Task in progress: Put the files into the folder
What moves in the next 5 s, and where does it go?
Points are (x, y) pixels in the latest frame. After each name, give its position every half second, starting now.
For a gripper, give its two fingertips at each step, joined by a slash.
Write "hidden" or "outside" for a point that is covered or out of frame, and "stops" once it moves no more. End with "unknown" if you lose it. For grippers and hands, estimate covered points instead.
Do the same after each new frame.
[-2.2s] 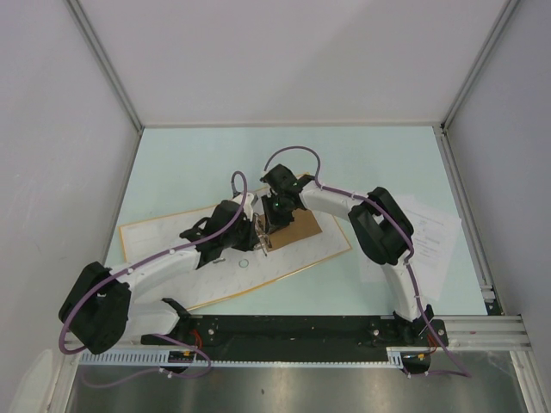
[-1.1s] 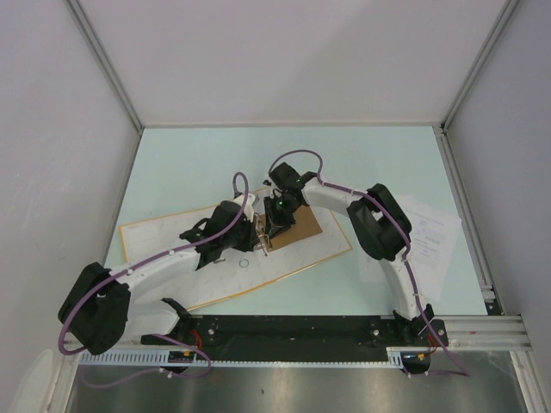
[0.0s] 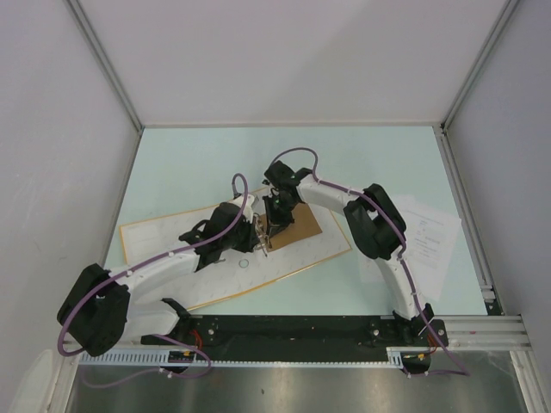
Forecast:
yellow-edged ring binder folder: (229, 244) (229, 244) (229, 244) (226, 245) (224, 246) (222, 247) (219, 245) stops
robot's left gripper: (258, 240)/(258, 240) (258, 241)/(258, 241) (258, 241)/(258, 241) (254, 243)/(254, 243) (251, 245)/(251, 245) (249, 244)/(249, 244) (217, 238)/(233, 240) (233, 210)/(261, 210) (246, 233)/(257, 241) (247, 235)/(247, 235) (246, 233)/(246, 233)
robot's right gripper: (269, 237)/(269, 237) (269, 239)/(269, 239) (268, 238)/(269, 238) (256, 226)/(267, 223) (254, 225)/(263, 222) (258, 232)/(270, 230) (289, 209)/(306, 210) (309, 202)/(330, 203) (309, 206)/(329, 207) (330, 192)/(349, 199) (329, 205)/(348, 212)

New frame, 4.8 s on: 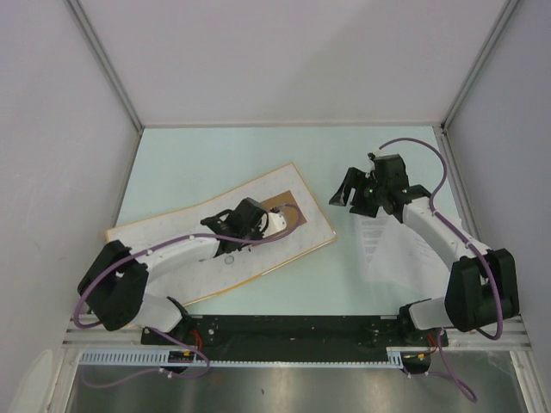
paper sheet with sparse text: (418, 246) (418, 246) (418, 246) (418, 246) (418, 246) (418, 246) (418, 246) (411, 241) (397, 232) (389, 228) (387, 226)
paper sheet with dense text: (388, 238) (388, 238) (388, 238) (388, 238) (388, 238) (388, 238) (388, 238) (385, 231) (378, 221) stops
robot's left gripper: (243, 232)/(243, 232) (244, 234)/(244, 235) (255, 169)/(278, 190) (374, 216)/(387, 223) (397, 232)/(411, 239) (380, 226)/(395, 230) (383, 216)/(397, 223) (399, 246)/(407, 250) (384, 228)/(391, 229) stops
robot's right gripper: (331, 202)/(349, 209) (324, 216)/(343, 222) (374, 206)/(395, 220) (441, 230)/(457, 252) (443, 243)/(456, 267) (435, 241)/(449, 264) (436, 241)/(451, 264) (441, 245)/(454, 269) (427, 231)/(442, 252) (405, 218)/(420, 236) (395, 219)/(409, 236)

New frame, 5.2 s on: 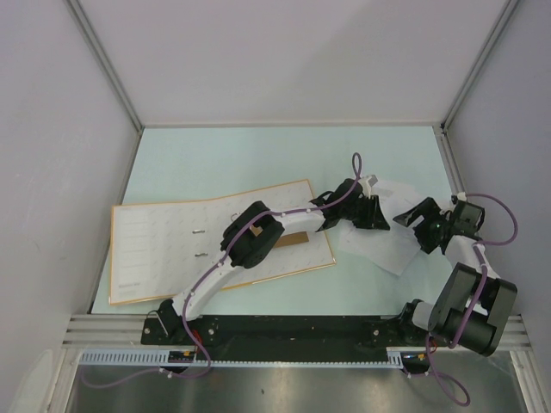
paper sheet with sparse text: (387, 225) (389, 220) (397, 206) (347, 200) (310, 213) (310, 220) (304, 225) (303, 230) (302, 233) (302, 232) (299, 230)
robot's left gripper: (382, 228)/(388, 228) (382, 228)/(388, 228) (365, 221)/(384, 226) (272, 183)/(297, 190) (232, 220)/(254, 227) (245, 218)/(257, 219) (249, 227)/(262, 227) (246, 230)/(257, 228) (247, 230)/(257, 228) (248, 230)/(255, 229) (248, 230)/(252, 229)
robot's right gripper: (396, 218)/(409, 236) (407, 225)/(412, 233) (407, 208)/(407, 208) (348, 185)/(348, 185) (321, 212)/(321, 212) (313, 212)/(313, 212) (312, 220)/(312, 220) (310, 224)/(310, 224) stops

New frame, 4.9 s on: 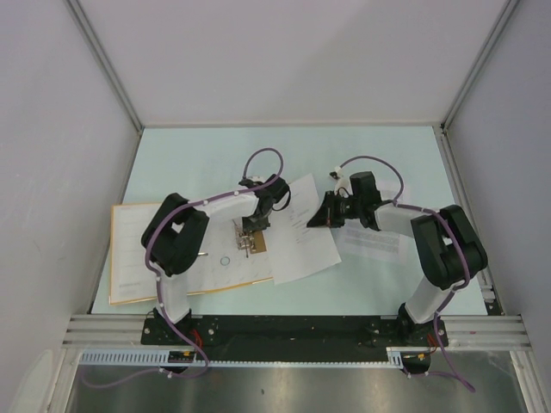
paper sheet with sparse text: (300, 230) (297, 229) (295, 231) (292, 232) (291, 233) stops
robot's left gripper: (248, 230)/(253, 229) (250, 230)/(252, 230) (251, 231)/(254, 231) (251, 231)/(254, 231) (251, 232)/(254, 231) (252, 232)/(254, 232) (252, 232)/(254, 232) (249, 233)/(258, 233) (249, 230)/(266, 228) (253, 217)/(272, 214) (277, 203)/(294, 204)
robot's right gripper: (308, 224)/(308, 224) (306, 225)/(306, 225) (304, 229)/(304, 229) (306, 231)/(306, 231) (302, 229)/(302, 229) (298, 231)/(298, 231) (295, 231)/(295, 231) (296, 232)/(297, 232) (295, 232)/(299, 233) (295, 232)/(307, 234) (356, 202)/(377, 210)

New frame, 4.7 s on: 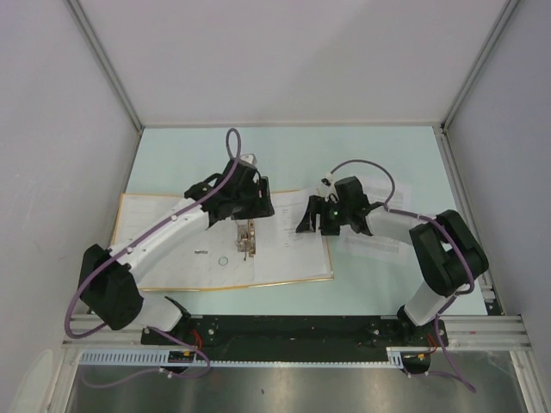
paper sheet with dense text: (376, 219) (376, 219) (376, 219) (376, 219) (376, 219) (375, 218) (371, 216) (368, 214) (367, 212) (367, 212) (370, 216)
robot's left gripper: (252, 214)/(273, 211) (318, 197)/(333, 199) (366, 219)/(378, 222) (358, 216)/(369, 217) stops
robot's right gripper: (298, 230)/(313, 232) (383, 200)/(404, 211) (390, 214)/(410, 227) (387, 221)/(409, 233) (389, 223)/(412, 233) (380, 216)/(402, 225) (375, 218)/(392, 231) (374, 208)/(387, 221) (369, 200)/(383, 210) (369, 205)/(385, 214) (378, 215)/(384, 219)

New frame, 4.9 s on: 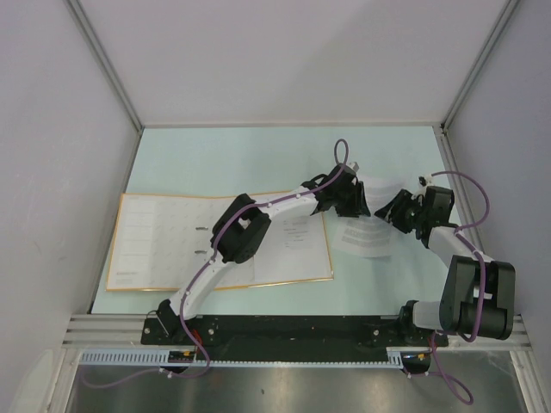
paper sheet with dense text: (370, 216) (371, 216) (369, 214) (340, 195) (304, 201) (303, 216) (302, 231) (301, 232) (298, 234) stops
robot's left gripper: (358, 216)/(368, 215) (358, 216)/(370, 215) (350, 206)/(368, 208) (297, 191)/(316, 194) (248, 210)/(267, 211) (250, 222)/(260, 223) (252, 229)/(261, 229) (250, 233)/(256, 233) stops
robot's right gripper: (376, 212)/(385, 218) (382, 221)/(384, 222) (387, 219)/(387, 219) (344, 191)/(344, 191) (321, 206)/(321, 206) (323, 229)/(323, 229) (315, 230)/(315, 230) (314, 229)/(314, 229) (310, 232)/(310, 232) stops

